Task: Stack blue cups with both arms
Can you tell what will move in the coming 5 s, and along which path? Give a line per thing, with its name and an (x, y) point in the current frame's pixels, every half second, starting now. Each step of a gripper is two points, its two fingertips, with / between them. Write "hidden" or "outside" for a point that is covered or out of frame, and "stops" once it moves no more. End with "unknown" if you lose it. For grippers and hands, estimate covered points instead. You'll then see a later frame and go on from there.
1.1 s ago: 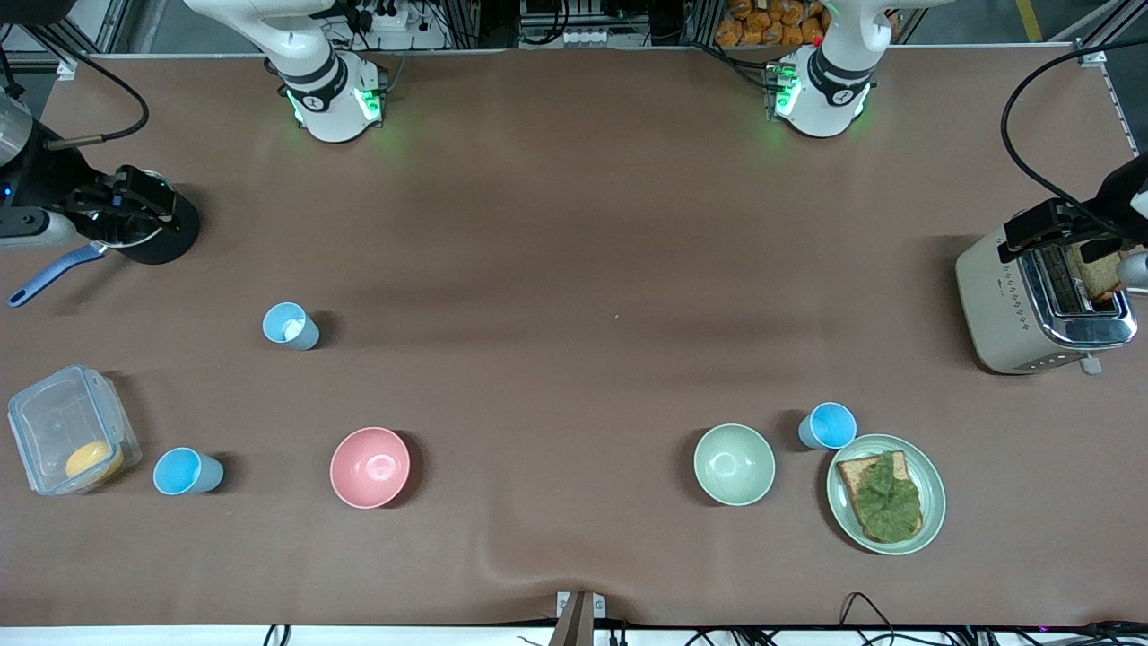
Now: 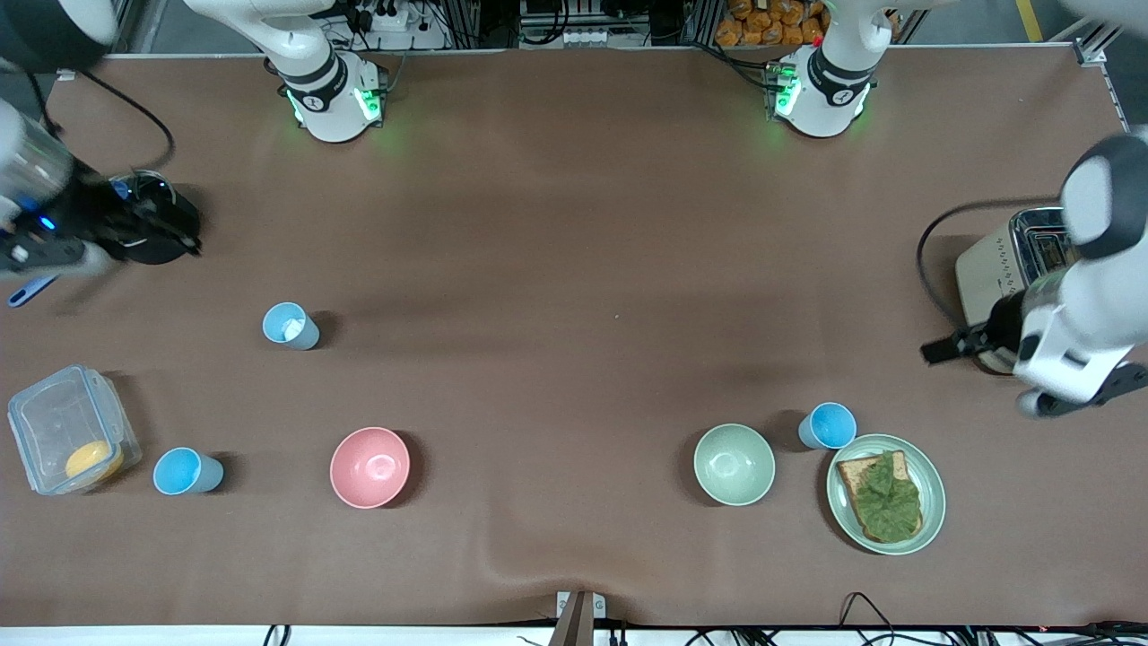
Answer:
pale blue cup: (291, 325) (291, 325) (291, 325) (291, 325) (291, 325) (292, 323) (344, 317) (468, 288) (569, 275) (596, 283) (597, 287)
bright blue cup: (827, 425) (827, 425) (827, 425) (827, 425) (827, 425) (828, 431) (829, 432) (829, 432) (831, 432) (816, 415) (750, 365)
robot's left gripper: (925, 357)/(982, 336) (871, 428)/(916, 400) (827, 429)/(869, 404) (828, 425)/(869, 401) (824, 433)/(854, 415) (837, 427)/(838, 426) (837, 428)/(839, 426) (838, 428)/(840, 427) (839, 428)/(841, 427) (845, 411)/(847, 410) (746, 358)/(748, 357)
robot's right gripper: (132, 259)/(200, 254) (167, 321)/(224, 318) (210, 312)/(259, 310) (218, 315)/(267, 313) (237, 321)/(274, 320) (262, 321)/(264, 321) (309, 318)/(311, 317) (448, 287)/(450, 287) (551, 270)/(553, 270) (576, 278)/(578, 278) (571, 284)/(580, 283)

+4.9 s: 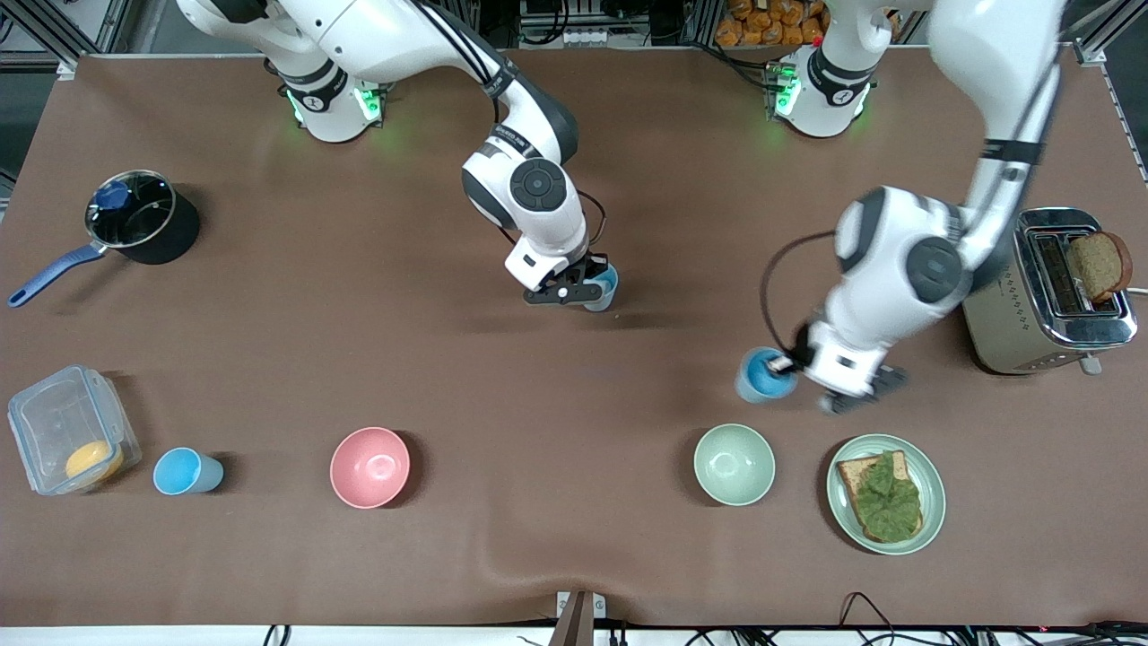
bright blue cup: (766, 375) (709, 339) (653, 302) (616, 281) (606, 281) (596, 280) stops
robot's left gripper: (778, 374)/(780, 373) (705, 331)/(707, 330) (660, 302)/(662, 301) (625, 273)/(627, 273) (612, 270)/(614, 269) (590, 273)/(612, 268) (616, 304)/(666, 288) (774, 360)/(830, 336) (893, 319)/(959, 300) (969, 235)/(1042, 228) (953, 223)/(1029, 220)
robot's right gripper: (575, 282)/(578, 282) (557, 292)/(593, 290) (431, 281)/(490, 283) (226, 288)/(290, 284) (108, 276)/(176, 270) (81, 261)/(153, 256) (80, 251)/(152, 245) (82, 247)/(154, 241) (81, 241)/(154, 235) stops

